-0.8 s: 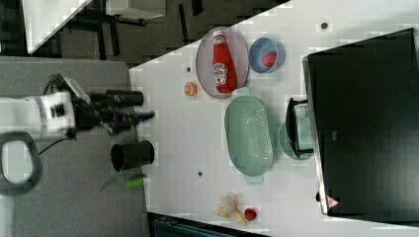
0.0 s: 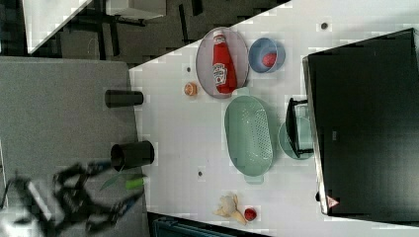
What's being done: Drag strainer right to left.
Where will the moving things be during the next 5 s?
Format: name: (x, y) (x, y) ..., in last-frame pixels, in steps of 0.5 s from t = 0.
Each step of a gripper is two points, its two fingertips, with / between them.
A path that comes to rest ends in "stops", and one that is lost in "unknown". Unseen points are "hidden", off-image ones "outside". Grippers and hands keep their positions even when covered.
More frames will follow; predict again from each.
green oval strainer: (249, 136) (249, 136) (249, 136) (248, 136) (245, 137) (231, 140) (219, 143) (207, 144) (192, 145) (185, 144) (180, 145)
black robot gripper: (113, 165)/(143, 192) (183, 148)/(199, 175) (248, 132)/(251, 160) (249, 131)/(253, 157) (244, 131)/(248, 156) (229, 135)/(232, 159) (215, 136)/(218, 161) (204, 136)/(206, 160) (192, 139)/(194, 162) (185, 137)/(187, 159) (178, 137)/(180, 158)

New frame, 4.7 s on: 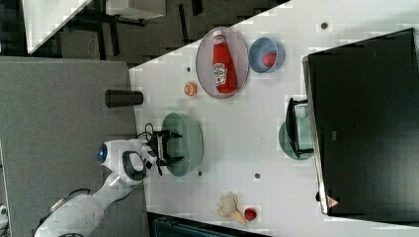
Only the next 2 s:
black robot gripper: (182, 136)/(184, 157) (174, 138)/(176, 158) (166, 139)/(169, 160) (148, 127)/(152, 155) (130, 114)/(136, 149)

